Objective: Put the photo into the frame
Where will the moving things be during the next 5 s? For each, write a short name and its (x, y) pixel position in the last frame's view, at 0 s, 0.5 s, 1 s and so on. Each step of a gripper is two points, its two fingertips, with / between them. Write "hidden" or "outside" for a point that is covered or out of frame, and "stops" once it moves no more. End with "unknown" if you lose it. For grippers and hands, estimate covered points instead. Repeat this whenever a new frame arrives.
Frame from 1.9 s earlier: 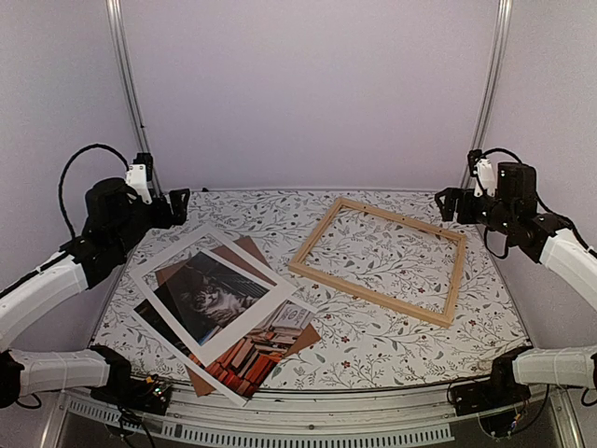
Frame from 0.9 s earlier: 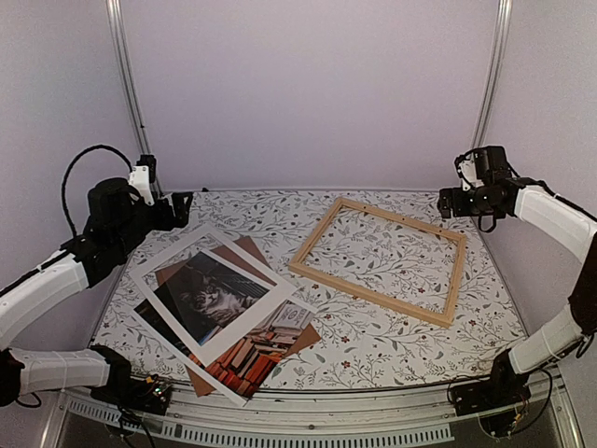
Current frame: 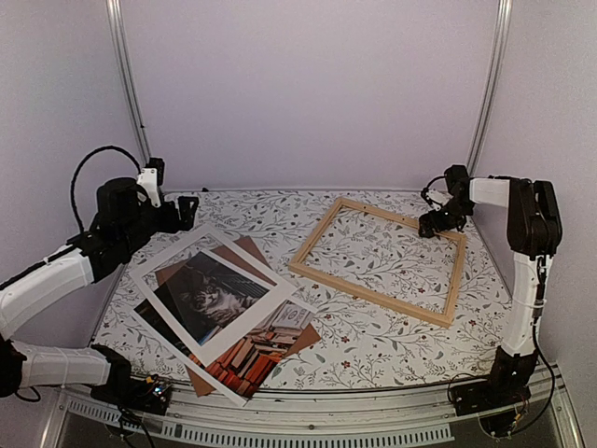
wooden picture frame: (383, 259) (383, 262) (382, 265) (381, 271) stops
robot's left gripper: (163, 199)/(196, 200) (165, 200)/(198, 201) (169, 203)/(202, 204) (171, 206)/(204, 206) (170, 207)/(203, 207) (173, 225)/(205, 221) (170, 269)/(202, 260) (167, 289)/(196, 275) (167, 294)/(194, 279) (170, 300)/(195, 284) (174, 303)/(197, 285)
robot's right gripper: (421, 233)/(443, 225) (426, 234)/(439, 228) (441, 256)/(449, 255) (432, 278)/(451, 283) (428, 258)/(444, 261) (434, 270)/(446, 272) (396, 236)/(419, 235) (283, 254)/(305, 247) (278, 278)/(300, 272) (276, 275)/(298, 272) (273, 274)/(294, 274)

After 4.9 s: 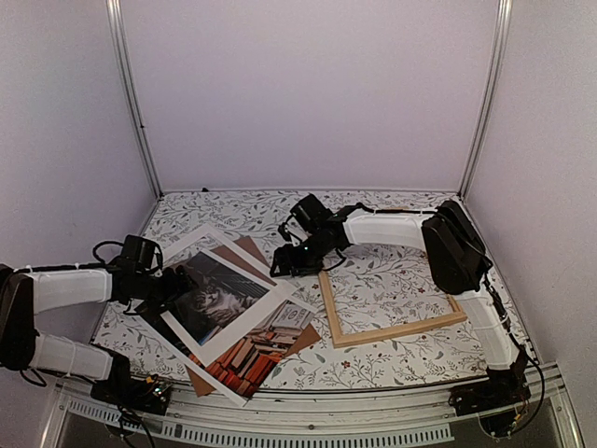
clear plastic sheet: (212, 290) (212, 290) (212, 288) (214, 288) (217, 285) (234, 271) (257, 251) (280, 232) (294, 216) (297, 215) (300, 213)
robot's left gripper: (174, 304)/(197, 285) (176, 301)/(198, 282) (176, 299)/(197, 280) (177, 297)/(198, 279) (177, 297)/(199, 279) (176, 281)/(198, 265) (187, 245)/(205, 232) (209, 240)/(220, 227) (230, 241)/(239, 228) (237, 250)/(245, 234) (247, 245)/(250, 228)
robot's right gripper: (273, 274)/(294, 274) (275, 272)/(292, 275) (278, 271)/(291, 275) (277, 274)/(287, 281) (276, 268)/(280, 272) (283, 263)/(283, 263) (306, 208)/(306, 208) (313, 192)/(313, 192) (316, 184)/(316, 184) (318, 179)/(318, 179) (320, 181)/(320, 181)

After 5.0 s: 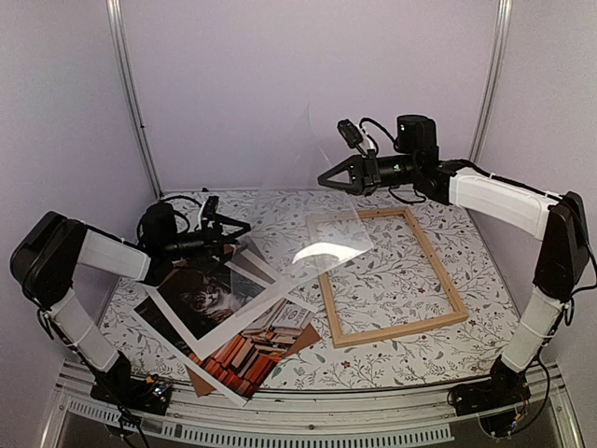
wooden picture frame: (382, 273) (382, 273) (382, 273) (382, 273) (382, 273) (382, 273) (382, 273) (382, 273) (381, 275) (377, 283) (375, 289)
clear plastic sheet: (300, 213) (289, 198) (287, 211) (289, 216) (291, 216) (287, 219) (272, 218) (258, 200) (256, 188) (269, 188) (286, 192)
robot's left gripper: (247, 245)/(250, 228) (244, 229)/(246, 216) (241, 224)/(243, 214) (240, 220)/(242, 214) (240, 220)/(241, 218) (242, 217)/(242, 217) (236, 202)/(236, 202) (228, 184)/(228, 184) (228, 168)/(228, 168) (242, 173)/(242, 173) (260, 176)/(260, 176)
robot's right gripper: (321, 181)/(321, 181) (340, 195)/(340, 195) (346, 208)/(346, 208) (348, 215)/(348, 215) (347, 215)/(347, 215) (348, 214)/(354, 223) (386, 214)/(404, 226) (422, 241)/(443, 246) (429, 261)/(439, 263) (433, 277)/(441, 279) (423, 283)/(435, 285)

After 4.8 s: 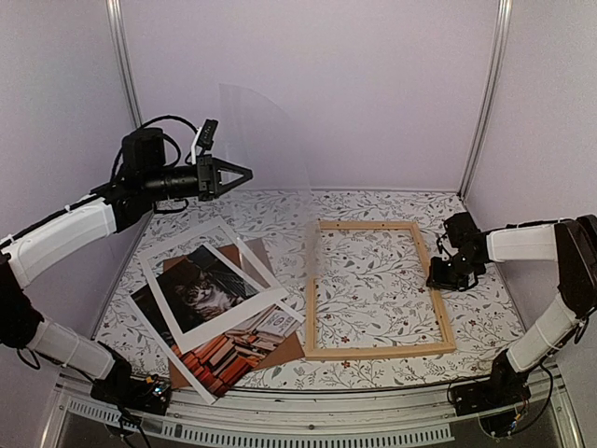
clear plastic sheet: (271, 189) (317, 197) (374, 217) (397, 238) (386, 259) (377, 278) stops
robot's left gripper: (251, 175)/(251, 175) (289, 179)/(289, 179) (354, 185)/(354, 185) (362, 243)/(362, 243) (346, 265)/(346, 265) (337, 263)/(337, 263) stops
robot's right gripper: (427, 283)/(435, 285) (422, 266)/(441, 272) (464, 233)/(482, 242) (467, 234)/(484, 243) (463, 239)/(479, 248) (449, 244)/(467, 252) (441, 247)/(460, 255) (439, 249)/(457, 257) (437, 250)/(455, 258) (436, 252)/(455, 260) (429, 256)/(448, 262)

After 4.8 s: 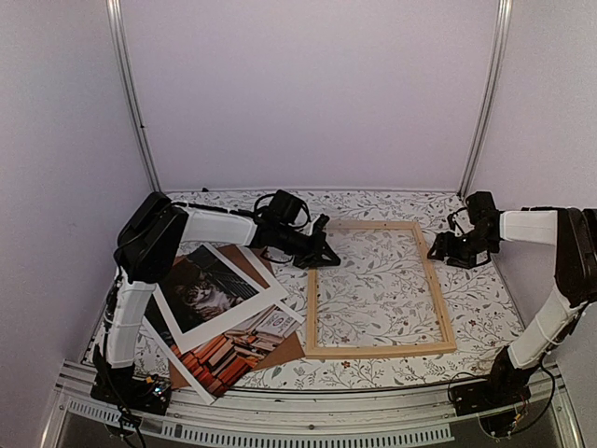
robot's left gripper: (338, 263)/(338, 263) (340, 261)/(340, 261) (340, 264)/(340, 264) (338, 268)/(341, 266) (334, 275)/(341, 270) (333, 276)/(338, 272) (337, 272)/(337, 272) (339, 270)/(339, 270) (344, 261)/(344, 261) (347, 257)/(347, 257) (349, 253)/(349, 253)

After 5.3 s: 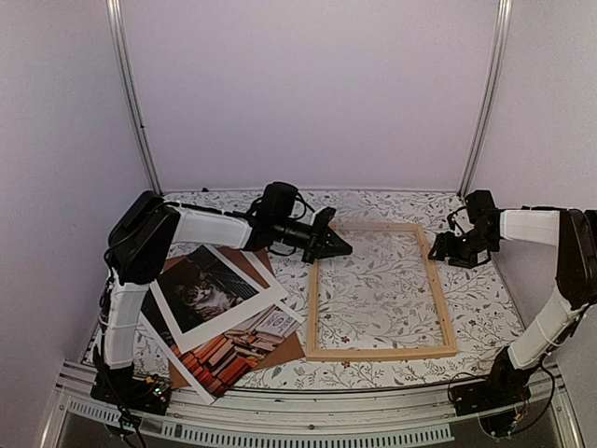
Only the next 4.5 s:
clear plastic sheet: (382, 276) (382, 276) (381, 278) (380, 280) (379, 284) (378, 287) stops
robot's left gripper: (350, 251)/(350, 251) (351, 249)/(351, 249) (351, 249)/(351, 249) (348, 257)/(351, 251) (344, 264)/(350, 254) (341, 270)/(348, 261) (338, 273)/(346, 263) (332, 278)/(343, 268) (326, 279)/(338, 271) (318, 273)/(331, 266)
robot's right gripper: (430, 256)/(449, 262) (430, 256)/(449, 262) (430, 256)/(449, 262) (429, 256)/(449, 262) (420, 249)/(438, 256) (386, 261)/(404, 266) (380, 268)/(397, 274) stops

